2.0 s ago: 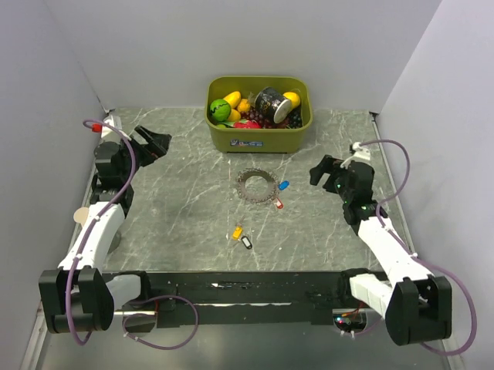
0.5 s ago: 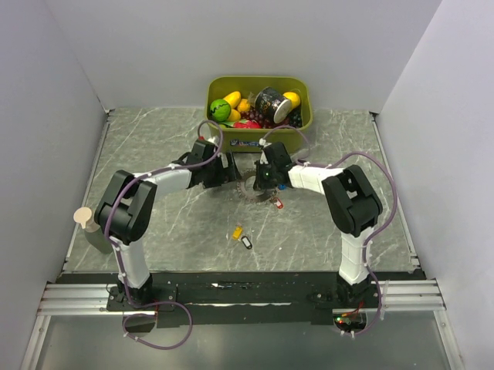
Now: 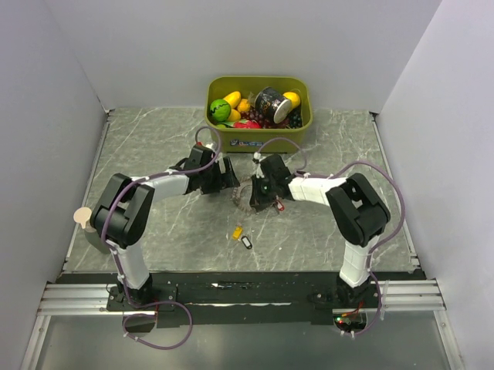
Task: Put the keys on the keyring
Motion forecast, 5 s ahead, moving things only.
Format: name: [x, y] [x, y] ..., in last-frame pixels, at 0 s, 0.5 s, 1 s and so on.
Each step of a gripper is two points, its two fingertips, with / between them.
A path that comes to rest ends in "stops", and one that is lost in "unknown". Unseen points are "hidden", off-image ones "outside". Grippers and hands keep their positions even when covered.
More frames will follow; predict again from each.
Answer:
large metal keyring with red and blue tags: [254, 194] [254, 197] [256, 199] [259, 202] [261, 203] stops
robot's left gripper: [219, 190]/[239, 185] [223, 193]/[243, 190] [239, 190]/[252, 190] [241, 189]/[256, 190] [227, 182]/[244, 182] [225, 193]/[240, 193] [238, 205]/[251, 204] [243, 196]/[257, 195] [235, 189]/[251, 190] [236, 201]/[248, 203] [243, 203]/[254, 205]
robot's right gripper: [251, 203]/[251, 203] [261, 186]/[261, 186] [274, 201]/[275, 201] [275, 207]/[277, 207] [274, 193]/[287, 194] [273, 197]/[285, 198] [276, 206]/[281, 206] [277, 213]/[281, 213] [275, 201]/[287, 201] [276, 205]/[285, 205] [259, 207]/[267, 205]

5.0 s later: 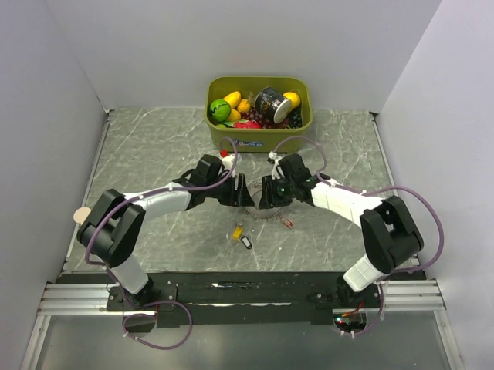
robot's left gripper: [243, 203]/[254, 204] [246, 208]/[255, 210] [249, 208]/[258, 210] [249, 209]/[258, 211] [247, 212]/[255, 213] [244, 211]/[253, 212] [242, 208]/[250, 208] [240, 204]/[248, 205] [240, 197]/[247, 199] [245, 191]/[250, 194] [245, 189]/[250, 192]
robot's right gripper: [260, 207]/[268, 205] [255, 210]/[262, 210] [260, 213]/[268, 212] [261, 220]/[269, 216] [262, 220]/[268, 216] [261, 221]/[267, 217] [263, 219]/[264, 217] [264, 217]/[264, 217] [266, 204]/[266, 204] [265, 205]/[265, 205] [275, 198]/[275, 198]

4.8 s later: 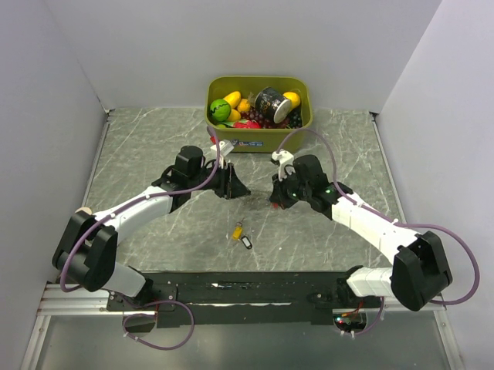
robot's left gripper: [245, 189]/[250, 193] [244, 189]/[249, 192] [244, 188]/[249, 191] [243, 191]/[248, 194] [242, 191]/[248, 194] [242, 193]/[247, 195] [242, 193]/[247, 196] [242, 194]/[247, 196] [236, 202]/[242, 203] [233, 212]/[240, 211] [240, 201]/[246, 200]
robot's right gripper: [271, 199]/[271, 199] [273, 212]/[273, 212] [260, 218]/[272, 211] [263, 212]/[270, 209] [263, 214]/[271, 212] [263, 213]/[270, 212] [263, 213]/[267, 213] [260, 211]/[267, 210] [275, 195]/[284, 195] [277, 204]/[280, 204] [278, 216]/[280, 216]

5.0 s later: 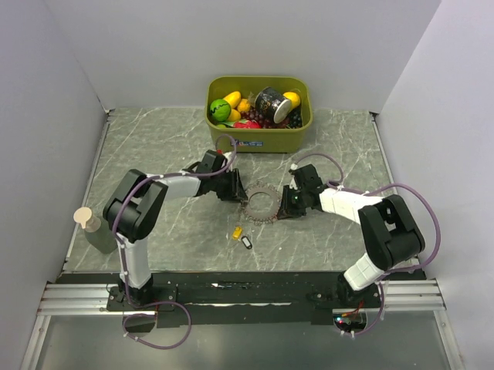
robot's left gripper: [241, 200]/[247, 199] [239, 190]/[252, 190] [241, 198]/[251, 198] [251, 217]/[259, 216] [255, 220]/[262, 219] [256, 222]/[260, 221] [257, 221]/[258, 221] [255, 217]/[255, 217] [257, 189]/[257, 189] [258, 182]/[258, 182] [260, 188]/[260, 188]
robot's right gripper: [277, 216]/[280, 217] [275, 215]/[279, 215] [275, 211]/[282, 212] [275, 211]/[282, 212] [276, 212]/[282, 212] [276, 212]/[282, 213] [276, 211]/[283, 212] [277, 209]/[283, 209] [273, 188]/[290, 185] [270, 182]/[283, 167] [267, 191]/[271, 175]

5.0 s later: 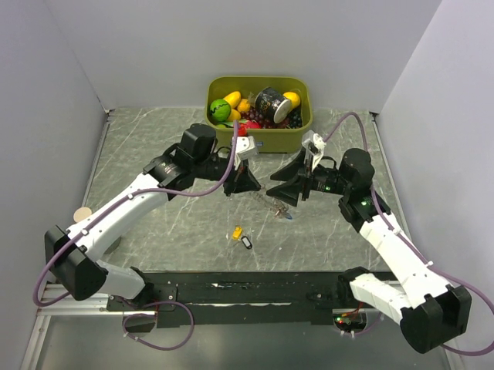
large metal keyring with red and blue tags: [267, 198] [270, 200] [270, 203] [266, 206] [266, 207] [259, 207] [262, 206] [262, 206] [265, 207] [264, 204] [262, 203]
robot's left gripper: [260, 188]/[260, 188] [262, 190]/[262, 190] [262, 192]/[262, 192] [263, 195]/[263, 195] [263, 192]/[263, 195] [254, 171]/[257, 184] [255, 181]/[255, 188] [262, 187]/[261, 194] [265, 193]/[265, 196] stops
robot's right gripper: [267, 191]/[271, 176] [265, 193]/[267, 179] [264, 195]/[264, 185] [263, 192]/[263, 192] [263, 191]/[263, 191] [264, 193]/[264, 193] [265, 194]/[265, 194] [266, 193]/[266, 193] [266, 194]/[266, 194] [266, 193]/[266, 193] [267, 196]/[269, 178]

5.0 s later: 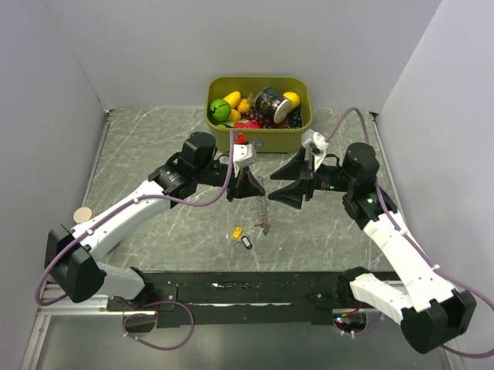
large metal keyring with red and blue tags: [262, 203] [249, 198] [243, 203] [242, 203] [252, 207] [261, 211] [287, 214] [292, 218] [286, 221] stops
robot's left gripper: [264, 193]/[264, 193] [249, 188]/[249, 188] [242, 194]/[242, 194] [241, 196]/[241, 196] [246, 199]/[246, 199] [260, 201]/[260, 201] [291, 203]/[291, 203] [282, 217]/[282, 217] [271, 214]/[272, 219] [261, 183]/[272, 208] [247, 158]/[267, 172]
robot's right gripper: [268, 195]/[270, 177] [271, 190]/[279, 164] [269, 189]/[278, 164] [268, 189]/[275, 164] [266, 191]/[272, 167] [267, 194]/[276, 175] [279, 183]/[297, 170] [279, 187]/[297, 175] [276, 191]/[293, 179] [278, 189]/[296, 180] [286, 195]/[307, 195]

